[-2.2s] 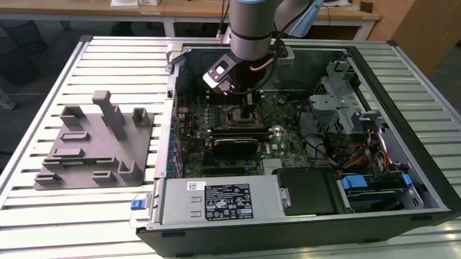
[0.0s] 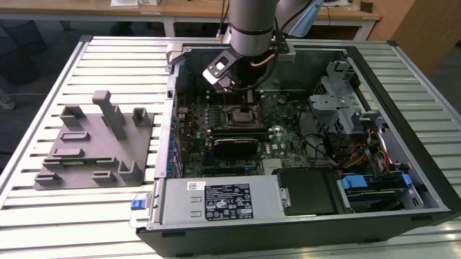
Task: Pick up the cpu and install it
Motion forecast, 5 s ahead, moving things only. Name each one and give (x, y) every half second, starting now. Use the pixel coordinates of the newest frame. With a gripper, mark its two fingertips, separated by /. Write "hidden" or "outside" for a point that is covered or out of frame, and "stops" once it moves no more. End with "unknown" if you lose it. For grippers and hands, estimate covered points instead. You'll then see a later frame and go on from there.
gripper: (244, 114)/(244, 113) (244, 113)/(244, 113) (244, 112)/(244, 112) (244, 112)/(244, 112) (244, 112)/(244, 112) (244, 112)/(244, 111) (245, 108)/(245, 108) (245, 106)/(245, 106) (245, 107)/(245, 107) (246, 104)/(246, 104) (246, 99)/(246, 99)

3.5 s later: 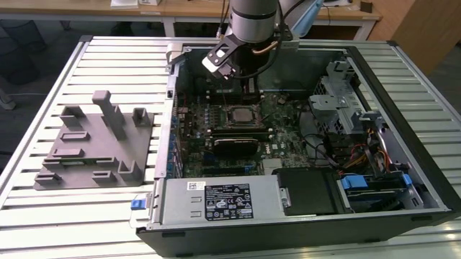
gripper: (245, 106)/(245, 106) (245, 107)/(245, 107) (246, 104)/(246, 104) (246, 99)/(246, 99) (246, 99)/(246, 99) (247, 99)/(247, 99) (252, 99)/(252, 98) (253, 97)/(253, 97) (257, 97)/(257, 97) (262, 97)/(262, 97) (264, 99)/(264, 98)

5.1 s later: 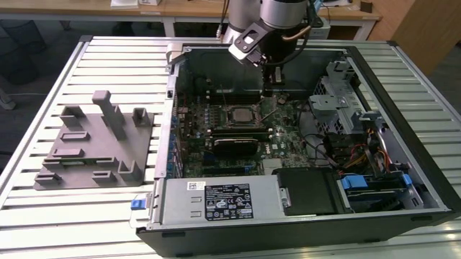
gripper: (265, 99)/(265, 98) (268, 99)/(268, 99) (270, 100)/(270, 100) (272, 101)/(272, 100) (275, 101)/(275, 101) (278, 101)/(278, 101) (280, 102)/(280, 101) (282, 102)/(282, 102) (281, 105)/(281, 104) (280, 106)/(280, 105) (277, 106)/(277, 105)

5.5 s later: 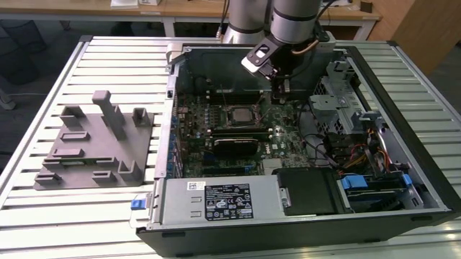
metal CPU socket lever: (264, 112) (263, 111) (262, 111) (262, 110) (261, 110) (261, 110) (260, 110) (260, 110) (259, 109) (259, 109) (254, 109)
gripper: (274, 106)/(274, 106) (271, 106)/(270, 105) (269, 106)/(269, 106) (268, 106)/(268, 106) (268, 106)/(267, 106) (266, 106)/(266, 106) (266, 106)/(266, 106) stops

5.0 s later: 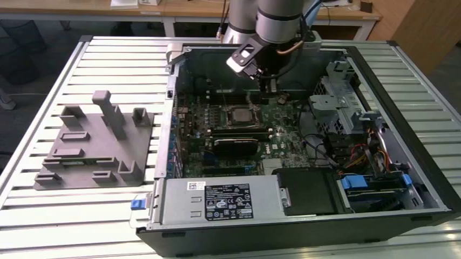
metal CPU socket lever: (254, 109) (254, 110) (254, 110) (254, 110) (253, 110) (253, 110) (253, 111) (252, 111) (250, 112) (248, 114) (246, 116)
gripper: (263, 106)/(263, 106) (261, 106)/(261, 106) (260, 106)/(260, 106) (259, 106)/(259, 106) (257, 106)/(257, 106) (254, 106)/(254, 106) (252, 107)/(252, 107) (248, 109)/(248, 109) (242, 111)/(242, 110) (238, 113)/(238, 113) (236, 115)/(236, 115)

